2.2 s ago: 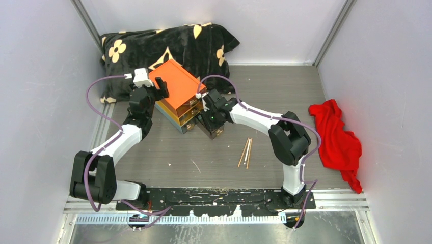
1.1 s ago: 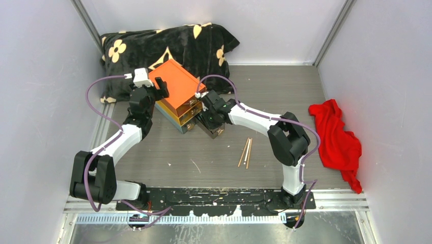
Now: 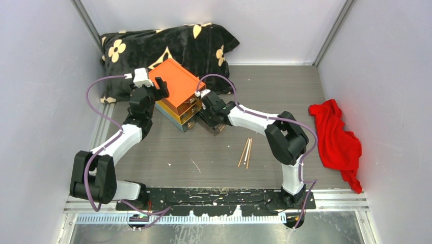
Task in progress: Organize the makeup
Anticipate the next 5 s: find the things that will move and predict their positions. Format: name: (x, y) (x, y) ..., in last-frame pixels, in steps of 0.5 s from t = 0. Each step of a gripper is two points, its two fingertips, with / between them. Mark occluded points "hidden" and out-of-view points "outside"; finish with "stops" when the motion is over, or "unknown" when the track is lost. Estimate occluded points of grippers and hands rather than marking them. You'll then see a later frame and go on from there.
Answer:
clear small drawer with gold knob: (211, 121) (211, 121) (211, 121) (211, 121) (210, 121) (209, 119) (203, 115) (200, 113) hidden hidden hidden
robot's right gripper: (209, 123)/(209, 123) (207, 122)/(211, 120) (206, 113)/(210, 111) (226, 118)/(226, 118) (226, 128)/(226, 128) (222, 127)/(222, 127) (208, 114)/(208, 114) (207, 116)/(209, 115) (198, 129)/(207, 122) (189, 130)/(203, 119) (185, 128)/(198, 116)

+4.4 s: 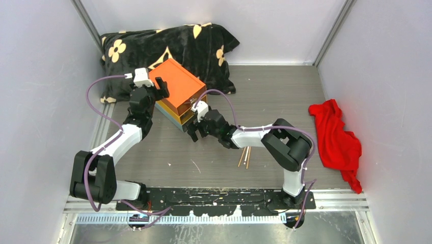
clear small drawer with gold knob: (187, 124) (187, 124) (187, 124) (187, 124) (187, 124) (187, 124) (187, 124) (187, 124) (188, 125) (193, 129) (197, 131)
robot's right gripper: (189, 131)/(202, 120) (186, 128)/(199, 117) (184, 127)/(198, 116) (187, 133)/(201, 122) (192, 132)/(206, 122) (187, 135)/(200, 124) (183, 127)/(196, 116) (187, 125)/(193, 120) (189, 127)/(195, 122) (198, 134)/(204, 129) (205, 140)/(211, 134)

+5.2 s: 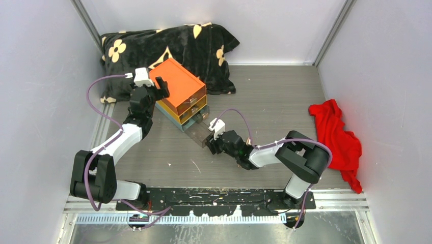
robot's right gripper: (207, 141)/(213, 136) (208, 141)/(219, 132) (216, 132)/(234, 121) (242, 135)/(253, 134) (243, 149)/(250, 150) (245, 152)/(250, 152) (247, 153)/(251, 153) (248, 151)/(252, 152) (249, 151)/(254, 151) stops

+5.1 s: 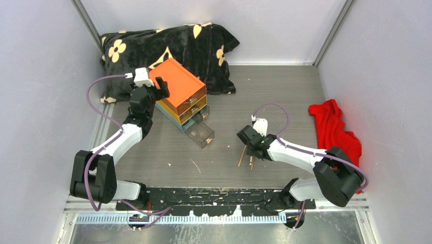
white makeup pencil: (252, 152) (252, 152) (252, 152) (250, 152) (247, 142) (232, 134) (209, 132) (199, 129) (199, 131) (195, 133) (195, 133)
robot's right gripper: (252, 149)/(257, 150) (252, 147)/(256, 148) (250, 149)/(254, 149) (250, 149)/(254, 150) (252, 149)/(252, 149) (226, 120)/(226, 120) (207, 129)/(208, 129) (198, 127)/(198, 127) (197, 129)/(199, 128) (199, 125)/(201, 124) (244, 146)/(248, 146)

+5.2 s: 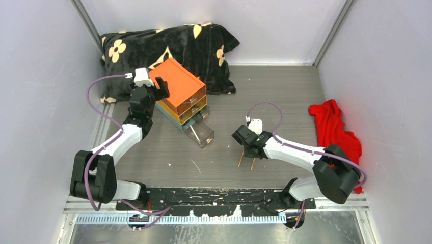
tan makeup pencil: (243, 152) (243, 152) (243, 152) (242, 152) (226, 140) (206, 130) (206, 136) (203, 135) (200, 133) (197, 134) (195, 135)
robot's right gripper: (250, 152)/(254, 153) (244, 150)/(249, 151) (241, 150)/(247, 151) (246, 151)/(246, 151) (220, 129)/(220, 129) (206, 137)/(206, 137) (205, 136)/(206, 136) (200, 119)/(201, 118) (199, 116)/(200, 115) (232, 127)/(234, 127) (253, 157)/(262, 158)

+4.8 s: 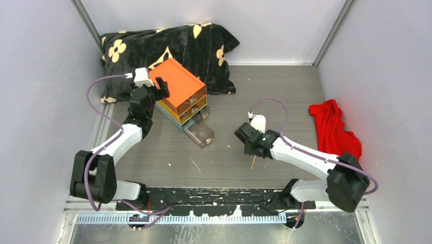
tan makeup pencil: (256, 154) (256, 154) (256, 154) hidden (217, 131) (203, 130) (200, 134) stops
robot's right gripper: (250, 149)/(257, 149) (251, 161)/(260, 163) (253, 161)/(254, 161) (252, 158)/(252, 158) (220, 141)/(220, 141) (205, 135)/(205, 135) (202, 140)/(202, 140) (205, 141)/(205, 141) (202, 136)/(204, 136) (209, 126)/(210, 125) (231, 147)/(231, 147)

